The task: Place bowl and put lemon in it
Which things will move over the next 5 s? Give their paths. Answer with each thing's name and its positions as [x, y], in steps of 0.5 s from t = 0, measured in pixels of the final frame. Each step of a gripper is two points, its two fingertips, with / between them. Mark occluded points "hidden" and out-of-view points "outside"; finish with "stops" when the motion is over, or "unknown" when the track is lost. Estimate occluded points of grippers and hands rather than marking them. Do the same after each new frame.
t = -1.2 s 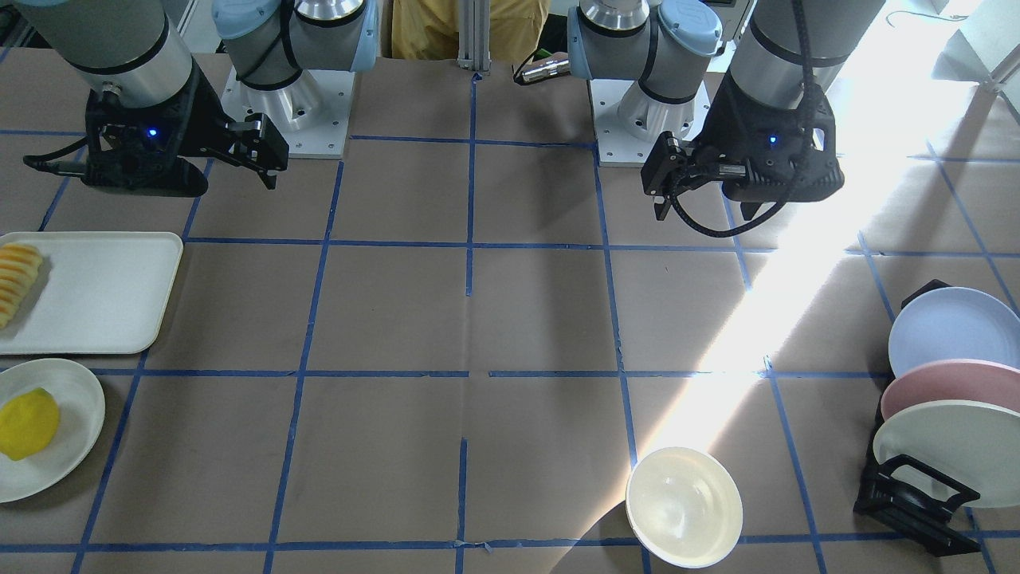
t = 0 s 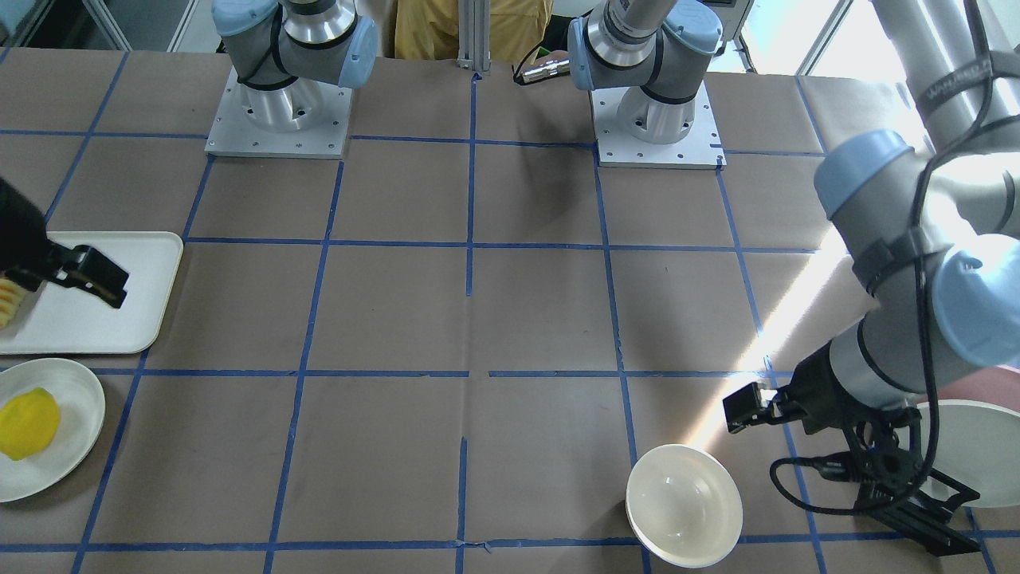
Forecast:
white bowl: [684, 507] [684, 507] [684, 507] [685, 506] [677, 499] [605, 463] [536, 424] [484, 374] [478, 372] [472, 369] [469, 367]
yellow lemon: [27, 424] [27, 424] [27, 424] [19, 418] [9, 405] [38, 380] [78, 358] [161, 348] [245, 357] [328, 366] [406, 373]
robot's left gripper: [800, 427]/[731, 426] [780, 485]/[719, 484] [758, 493]/[706, 490] [746, 500]/[707, 497] [724, 502]/[718, 501] [709, 491]/[709, 491] [573, 425]/[573, 425] [528, 380]/[528, 380] [515, 373]/[509, 373] [564, 367]/[510, 363] [665, 305]/[594, 297]
robot's right gripper: [122, 300]/[45, 285] [23, 411]/outside [44, 431]/outside [67, 428]/[11, 422] [38, 405]/outside [52, 378]/[4, 376] [120, 357]/[70, 352] [204, 343]/[156, 337] [299, 332]/[253, 328] [336, 336]/[290, 332] [437, 368]/[395, 365]

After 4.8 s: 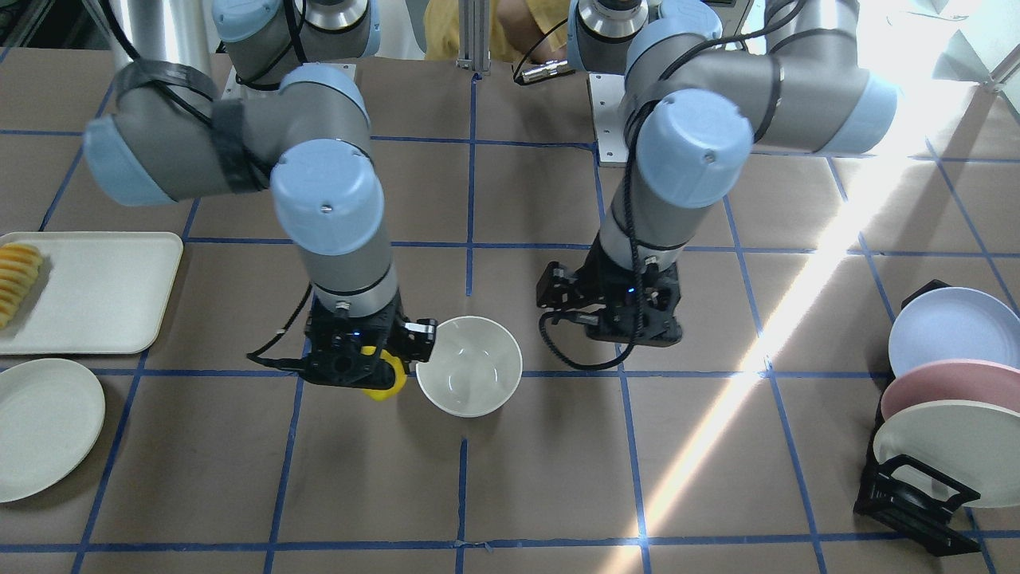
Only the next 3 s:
yellow lemon: [382, 371] [450, 376] [465, 378] [473, 379] stops
robot's left gripper: [623, 328]/[555, 322] [719, 254]/[643, 247] [739, 232]/[660, 226] [742, 231]/[664, 225] [741, 223]/[663, 216] stops
robot's right gripper: [402, 361]/[359, 358] [474, 369]/[435, 365] [496, 366]/[459, 364] [502, 365]/[449, 362] [473, 352]/[407, 347] [358, 308]/[283, 302] [309, 238]/[231, 230]

